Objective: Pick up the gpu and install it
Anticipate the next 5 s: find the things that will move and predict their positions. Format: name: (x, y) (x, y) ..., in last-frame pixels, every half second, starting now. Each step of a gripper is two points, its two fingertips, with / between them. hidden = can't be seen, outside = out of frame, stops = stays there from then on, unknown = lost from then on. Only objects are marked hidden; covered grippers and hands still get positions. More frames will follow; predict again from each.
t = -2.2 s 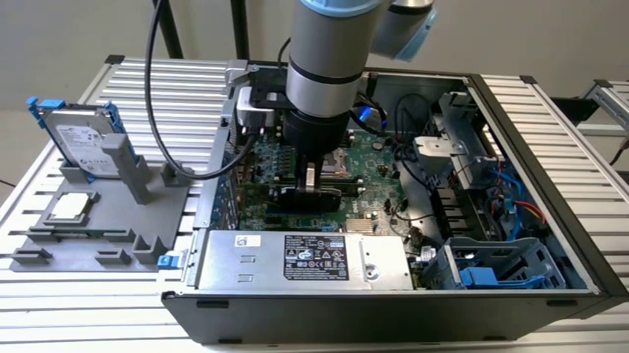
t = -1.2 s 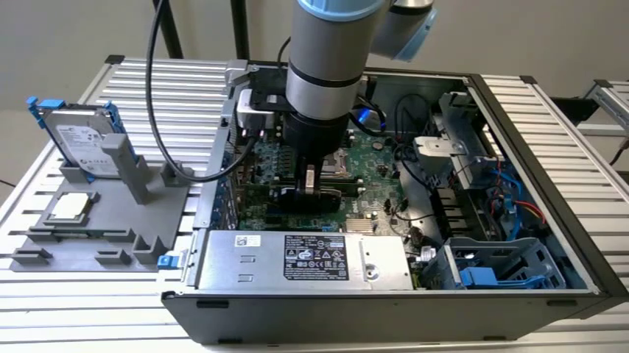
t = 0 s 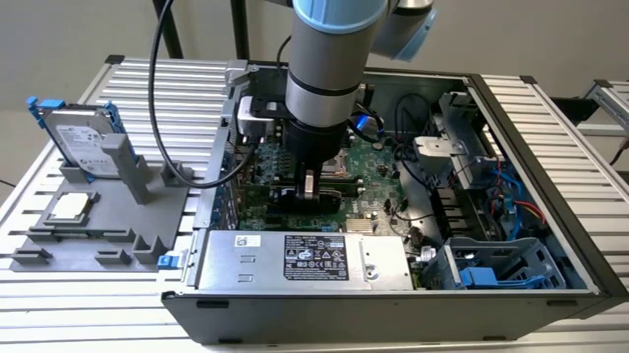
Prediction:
gripper: (303, 202)/(303, 202) (303, 202)/(303, 202) (303, 202)/(303, 202) (303, 176)/(303, 221) (304, 175)/(303, 221) (304, 166)/(304, 212) (305, 157)/(305, 203) (304, 183)/(304, 183) stops

